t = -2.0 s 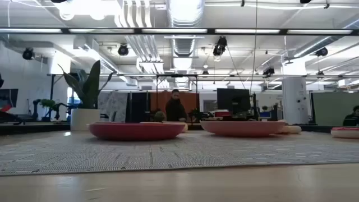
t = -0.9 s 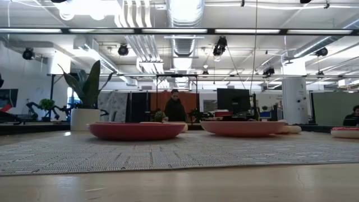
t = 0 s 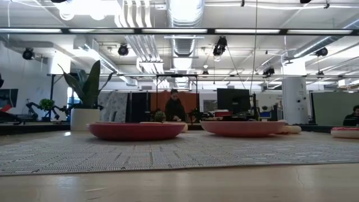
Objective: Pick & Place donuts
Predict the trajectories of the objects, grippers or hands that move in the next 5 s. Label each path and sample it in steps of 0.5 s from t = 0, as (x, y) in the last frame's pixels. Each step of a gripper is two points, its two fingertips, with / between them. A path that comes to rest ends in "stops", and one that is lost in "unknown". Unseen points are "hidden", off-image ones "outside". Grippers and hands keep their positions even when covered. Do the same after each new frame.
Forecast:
donut with dark pink icing: (347, 132) (347, 132) (347, 132) (347, 132) (347, 132) (347, 132) (347, 132) (347, 132) (347, 132) (331, 125) (305, 113)
robot's left gripper: outside outside outside outside outside outside (118, 24)/(121, 16) (119, 31)/(122, 23) stops
robot's right gripper: outside outside outside outside outside outside (290, 58)/(300, 61) (333, 104)/(342, 105) (337, 123)/(348, 122) (339, 136)/(349, 135) (326, 133)/(327, 133)

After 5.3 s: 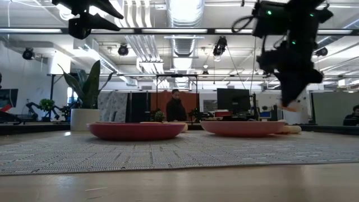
donut with dark pink icing: (289, 106) (280, 111) (271, 116) (261, 115) (256, 113) (251, 104) (251, 102) (252, 102) hidden hidden hidden
robot's left gripper: (121, 29)/(124, 21) (121, 29)/(124, 20) (121, 29)/(124, 20) (121, 28)/(124, 20) (151, 55)/(154, 48) (189, 71)/(190, 68) (234, 82)/(234, 82) (251, 93)/(251, 93) (241, 116)/(241, 116) (209, 70)/(209, 70) (169, 41)/(169, 40)
robot's right gripper: (284, 106)/(284, 106) (258, 124)/(259, 124) (257, 118)/(263, 122) (254, 109)/(258, 114) (261, 113)/(256, 114) (259, 104)/(252, 105) (260, 102)/(252, 103) (263, 102)/(255, 104) (259, 99)/(252, 100) (274, 104)/(276, 102) (291, 118)/(301, 118)

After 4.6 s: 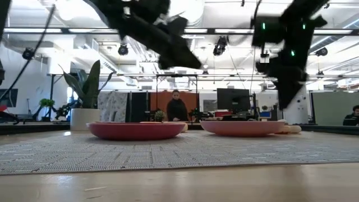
donut with white icing: (291, 130) (291, 130) (292, 130) (294, 130) (296, 130) (298, 130) (289, 119) (252, 77) (232, 56) (223, 50) (217, 47)
robot's left gripper: (197, 65)/(197, 65) (165, 37)/(165, 36) (162, 33)/(162, 33) (161, 37)/(161, 37) (161, 38)/(161, 37) (161, 38)/(161, 37) (161, 38)/(161, 37) (169, 41)/(169, 41) (196, 47)/(201, 40) (210, 48)/(217, 42) (211, 49)/(218, 44)
robot's right gripper: (284, 112)/(288, 111) (289, 116)/(299, 116) (287, 126)/(297, 126) (295, 128)/(303, 127) (291, 118)/(298, 118) (294, 130)/(300, 130) (288, 125)/(289, 125) (243, 65)/(243, 65) (228, 52)/(228, 52) (216, 43)/(216, 43) (212, 45)/(212, 46)

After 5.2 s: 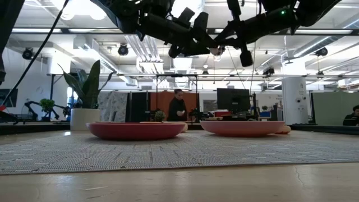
donut with white icing: (215, 48) (215, 48) (208, 56) (204, 70) (209, 77) (218, 98) (231, 117) (236, 120) hidden hidden hidden
robot's left gripper: (210, 51)/(217, 46) (213, 49)/(214, 48) (209, 59)/(209, 59) (203, 73)/(203, 73) (206, 80)/(206, 80) (213, 107)/(213, 108) (220, 122)/(220, 123) (221, 119)/(217, 125) (215, 87)/(213, 91) (191, 45)/(194, 42) (176, 39)/(179, 34)
robot's right gripper: (211, 44)/(211, 45) (210, 44)/(210, 44) (223, 47)/(227, 55) (245, 34)/(251, 46) (251, 40)/(257, 51) (251, 36)/(257, 47) (251, 37)/(257, 47) (252, 39)/(258, 49) (255, 45)/(262, 55) (280, 91)/(291, 96) (265, 90)/(275, 95)

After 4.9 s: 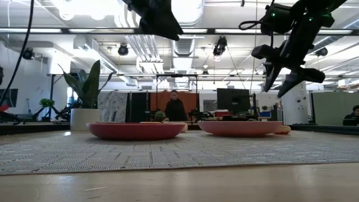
robot's left gripper: (178, 39)/(181, 35) (176, 37)/(179, 33) (175, 40)/(178, 35) (176, 39)/(179, 35) (172, 42)/(177, 39) (171, 42)/(175, 40) (170, 43)/(175, 40) (167, 41)/(172, 38) (155, 31)/(159, 24) (131, 34)/(135, 28) (125, 36)/(129, 30)
robot's right gripper: (266, 92)/(277, 97) (260, 85)/(269, 90) (254, 81)/(263, 87) (252, 80)/(261, 86) (248, 73)/(257, 79) (246, 66)/(254, 72) (260, 81)/(270, 86) (276, 97)/(284, 99) (294, 111)/(295, 112) (282, 112)/(289, 113) (280, 121)/(290, 121)

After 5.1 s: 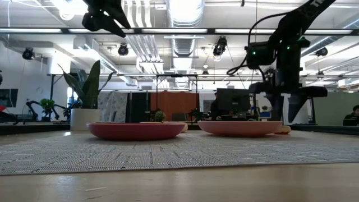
donut with light pink icing: (282, 130) (279, 129) (279, 129) (278, 129) (278, 129) (238, 83) (220, 52) (215, 21) (210, 4) (210, 0) hidden
robot's left gripper: (125, 36)/(129, 30) (124, 36)/(128, 30) (126, 34)/(130, 28) (126, 34)/(130, 28) (126, 34)/(130, 28) (130, 32)/(134, 26) (162, 13)/(166, 7) (190, 19)/(192, 7) (194, 5)/outside (193, 10)/(191, 1) (191, 11)/(189, 2)
robot's right gripper: (279, 123)/(289, 123) (281, 122)/(289, 122) (276, 124)/(287, 124) (278, 128)/(286, 128) (279, 131)/(280, 131) (243, 86)/(243, 86) (221, 54)/(221, 54) (218, 19)/(218, 19) (212, 3)/(212, 3) outside outside

